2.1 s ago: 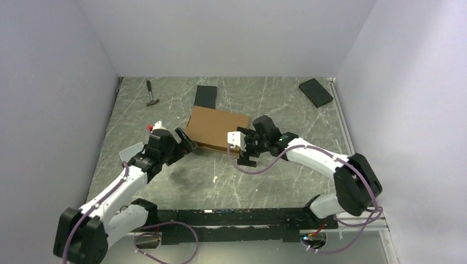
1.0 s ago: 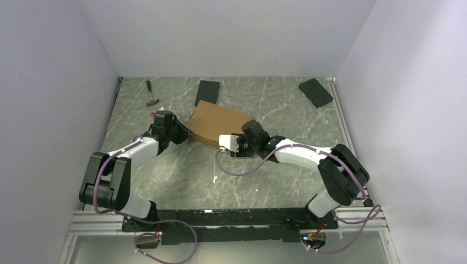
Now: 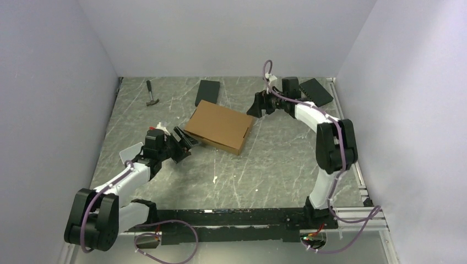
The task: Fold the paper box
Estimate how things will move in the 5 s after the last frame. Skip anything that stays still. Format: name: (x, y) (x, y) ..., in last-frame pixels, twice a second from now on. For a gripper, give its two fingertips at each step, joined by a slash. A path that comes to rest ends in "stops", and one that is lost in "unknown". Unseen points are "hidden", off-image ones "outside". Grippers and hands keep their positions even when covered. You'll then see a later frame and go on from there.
brown cardboard box: (220, 128) (220, 128) (223, 129) (223, 133) (222, 136) (225, 137) (230, 137) (232, 138) (232, 138) (226, 141) (206, 137)
robot's left gripper: (190, 152)/(200, 142) (195, 152)/(204, 141) (201, 151)/(208, 139) (205, 148)/(212, 136) (200, 152)/(209, 142) (202, 152)/(211, 142) (207, 150)/(214, 140) (212, 145)/(217, 136) (215, 144)/(221, 135) (208, 138)/(215, 132) (193, 124)/(205, 122)
robot's right gripper: (246, 113)/(257, 108) (247, 118)/(251, 118) (253, 121)/(255, 122) (253, 133)/(255, 134) (242, 125)/(249, 124) (247, 132)/(249, 132) (250, 132)/(251, 133) (251, 132)/(253, 133) (252, 132)/(253, 134) (256, 128)/(262, 129) (267, 129)/(275, 121)

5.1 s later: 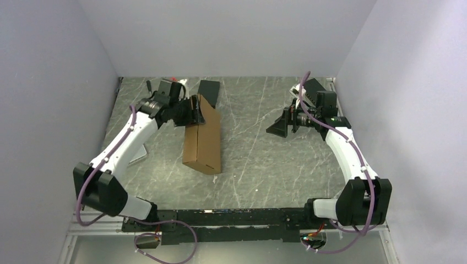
brown cardboard box: (202, 136) (213, 140) (222, 142) (228, 144) (235, 146) (239, 147) (239, 147) (239, 146) (239, 146) (241, 150) (244, 159)
robot's left gripper: (192, 124)/(205, 122) (214, 117)/(227, 122) (227, 122)/(238, 129) (231, 126)/(249, 136) (242, 133)/(260, 143) (240, 132)/(258, 142) (240, 132)/(258, 141) (241, 133)/(259, 141) (242, 133)/(259, 141) (243, 132)/(262, 142) (247, 133)/(266, 143)
robot's right gripper: (267, 129)/(275, 121) (273, 127)/(282, 120) (280, 124)/(290, 119) (282, 124)/(292, 118) (282, 124)/(292, 118) (275, 130)/(280, 131) (266, 123)/(268, 127) (262, 123)/(264, 125) stops

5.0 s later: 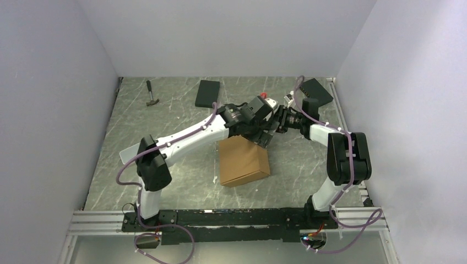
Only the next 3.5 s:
brown cardboard box: (244, 160) (246, 155) (246, 155) (245, 152) (245, 145) (245, 143) stops
robot's left gripper: (247, 133)/(266, 144) (219, 138)/(240, 143) (206, 160)/(214, 160) (217, 169)/(223, 168) (217, 156)/(224, 154) (221, 161)/(227, 159) (221, 163)/(230, 161) (196, 139)/(215, 138)
robot's right gripper: (260, 126)/(262, 127) (264, 132)/(271, 134) (274, 143)/(274, 143) (263, 160)/(263, 160) (271, 145)/(271, 145) (271, 156)/(271, 156) (275, 154)/(275, 154) (290, 130)/(304, 122)

